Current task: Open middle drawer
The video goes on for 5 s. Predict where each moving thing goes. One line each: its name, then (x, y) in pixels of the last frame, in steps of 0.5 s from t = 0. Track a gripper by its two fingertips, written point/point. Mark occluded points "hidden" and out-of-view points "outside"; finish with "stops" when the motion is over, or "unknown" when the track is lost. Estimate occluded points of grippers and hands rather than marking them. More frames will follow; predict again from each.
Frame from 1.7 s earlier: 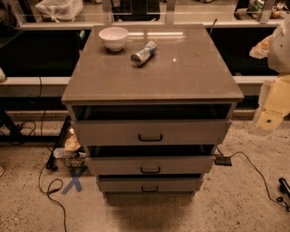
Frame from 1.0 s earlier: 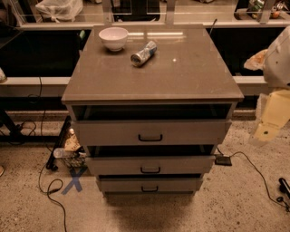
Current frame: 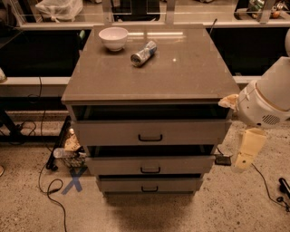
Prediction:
robot gripper: (219, 103)/(237, 171) (218, 120)/(237, 183) (214, 133)/(235, 192) (209, 144)/(231, 199) (204, 156)/(227, 206) (196, 162)/(214, 211) (188, 159)/(205, 207) (184, 155)/(197, 201) (182, 153)/(194, 199) (180, 151)/(190, 196) (182, 150)/(188, 193)

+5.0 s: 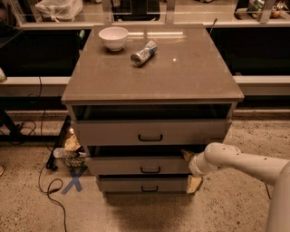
robot gripper: (182, 150)/(188, 193) (182, 151)/(184, 182) (182, 154)/(182, 171) (182, 155)/(183, 171) (183, 156)/(183, 170) (183, 156)/(183, 170) (183, 156)/(183, 170) (182, 156)/(183, 170) (182, 156)/(183, 170) (183, 154)/(188, 189) (183, 151)/(191, 194)

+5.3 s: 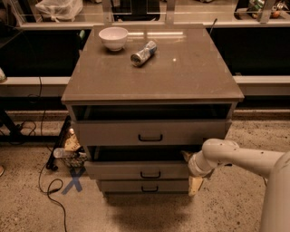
gray drawer with black handle: (150, 163) (150, 164) (150, 165) (150, 166) (150, 167) (150, 167) (150, 167) (150, 168) stops
robot gripper: (182, 151)/(190, 195) (184, 157)/(186, 188) (184, 161)/(186, 182) (184, 164)/(186, 179) (184, 164)/(186, 179) (184, 165)/(186, 180) (185, 165)/(186, 180) (185, 162)/(190, 191) (185, 159)/(193, 203) (188, 164)/(193, 198) (191, 169)/(192, 194)

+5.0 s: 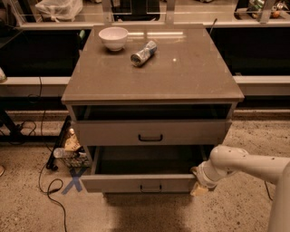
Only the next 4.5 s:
gray drawer with black handle: (150, 170) (150, 173) (150, 173) (150, 177) (150, 178) (150, 181) (150, 185) stops
robot gripper: (191, 169)/(192, 194) (191, 177)/(191, 193) (191, 177)/(191, 193) (192, 184)/(192, 200) (192, 185)/(193, 202) (194, 193)/(194, 209) (195, 199)/(195, 216) (195, 199)/(195, 216) (197, 194)/(197, 218) (199, 188)/(198, 220)

